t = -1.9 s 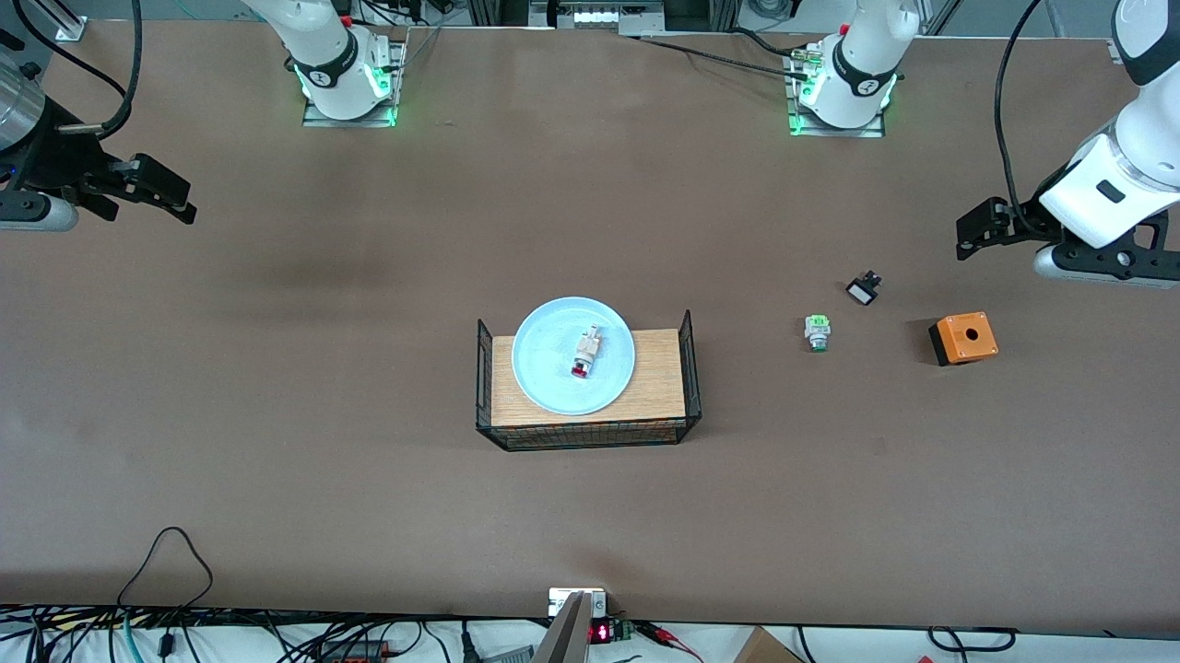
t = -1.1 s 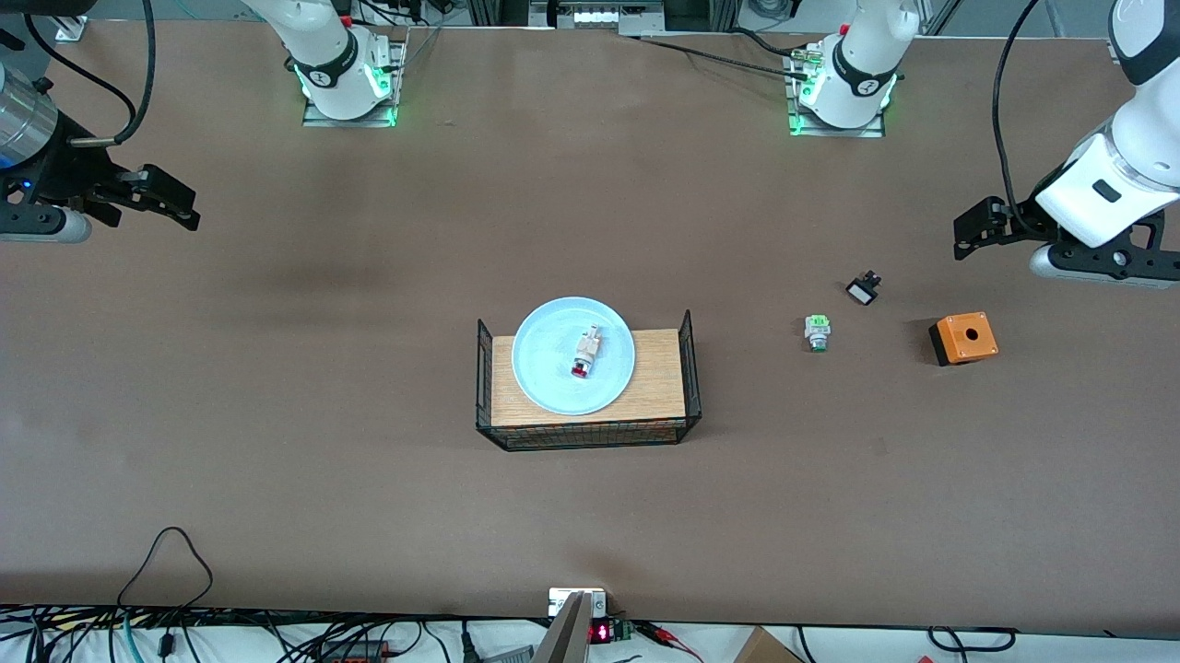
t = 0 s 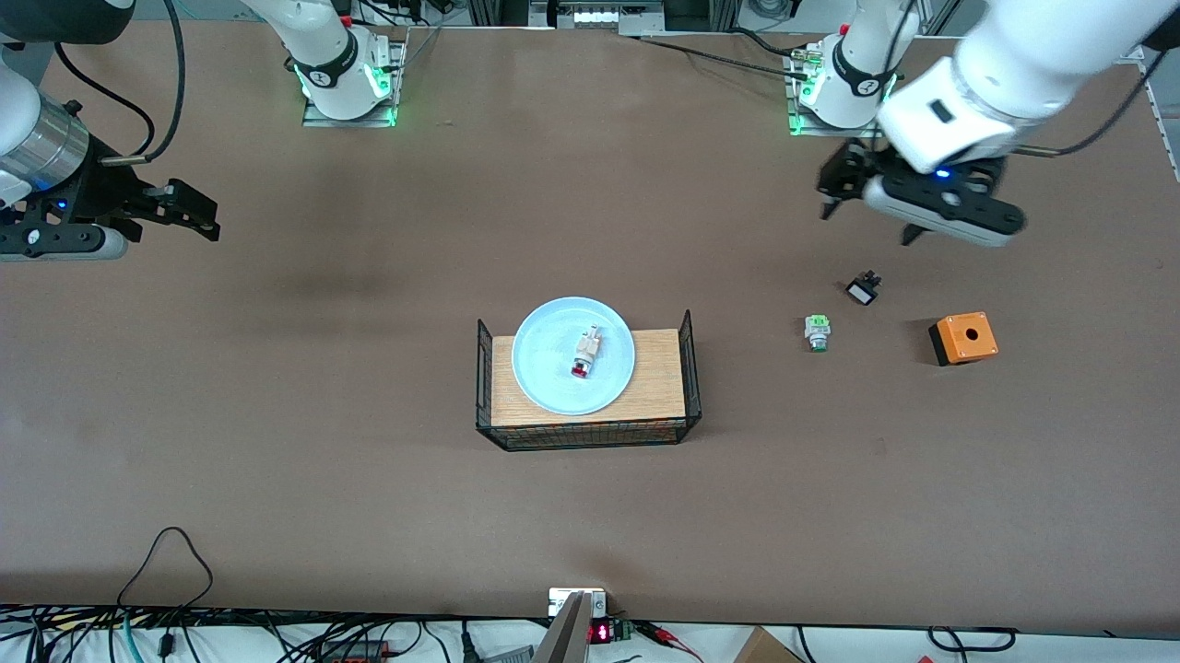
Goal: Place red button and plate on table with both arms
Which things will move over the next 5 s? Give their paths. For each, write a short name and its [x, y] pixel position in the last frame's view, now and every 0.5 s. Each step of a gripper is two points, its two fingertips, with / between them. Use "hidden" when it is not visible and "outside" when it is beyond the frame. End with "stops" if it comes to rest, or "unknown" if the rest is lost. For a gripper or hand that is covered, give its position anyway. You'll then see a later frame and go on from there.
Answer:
red push button: [586, 350] [586, 350] [586, 350] [586, 350] [588, 351] [594, 354] [601, 357] [702, 376] [814, 396] [926, 417] [909, 407]
robot's left gripper: [824, 215]/[897, 239] [667, 243]/[729, 276] [570, 280]/[624, 310] [560, 322]/[611, 350] [562, 325]/[610, 351] [574, 336]/[591, 346] [588, 341]/[606, 350] [741, 358]/[764, 362] [861, 380]/[885, 382] [918, 400]/[939, 403] [899, 393]/[917, 397]
robot's right gripper: [142, 236]/[213, 235] [138, 236]/[209, 236] [136, 235]/[207, 235] [135, 235]/[207, 235] [139, 235]/[209, 235] [139, 235]/[210, 235] [139, 235]/[210, 235] [140, 235]/[211, 235] [236, 226]/[307, 209] [395, 204]/[454, 169] [512, 259]/[548, 217]

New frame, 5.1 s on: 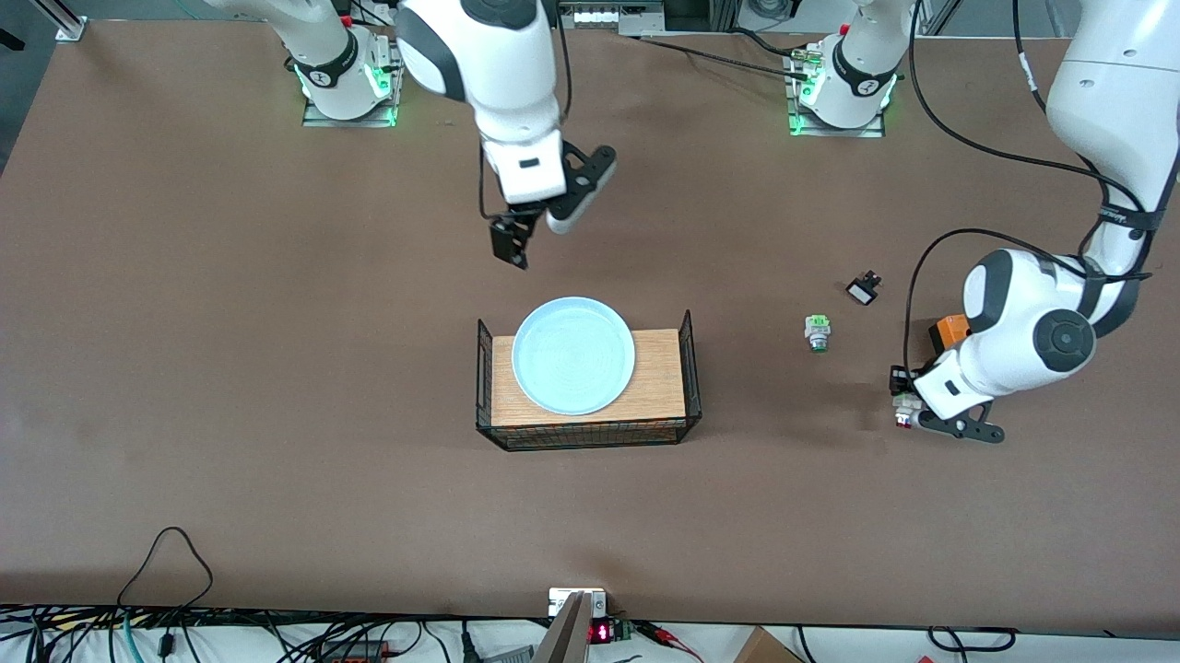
light blue plate: [573, 355] [573, 355] [573, 355] [569, 359] [564, 361] [543, 331] [408, 329] [283, 368] [294, 378] [314, 381] [319, 381]
robot's left gripper: [894, 391]/[911, 395] [881, 383]/[922, 393] [889, 368]/[945, 384] [898, 354]/[958, 372] [891, 321]/[959, 336] [921, 278]/[991, 288] [942, 260]/[1015, 263] stops
robot's right gripper: [523, 268]/[557, 226] [556, 315]/[583, 274] [569, 330]/[588, 299] [580, 320]/[582, 318] [594, 314]/[595, 313] [586, 264]/[587, 263] [441, 268]/[442, 267] [313, 317]/[314, 316] [326, 334]/[327, 334] [350, 343]/[351, 342] [342, 354]/[359, 338]

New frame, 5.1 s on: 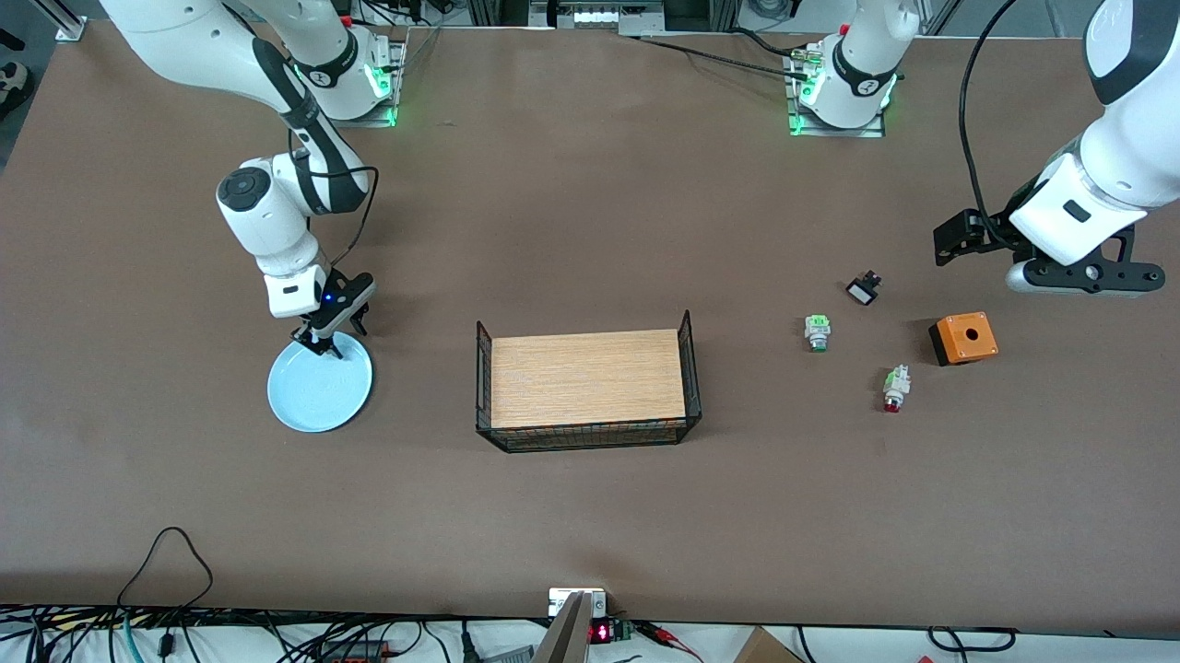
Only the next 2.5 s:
robot's right gripper: [338, 356]/[358, 336] [280, 353]/[324, 318] [241, 309]/[295, 288] [174, 262]/[234, 250] [118, 238]/[184, 229] [110, 215]/[184, 211]

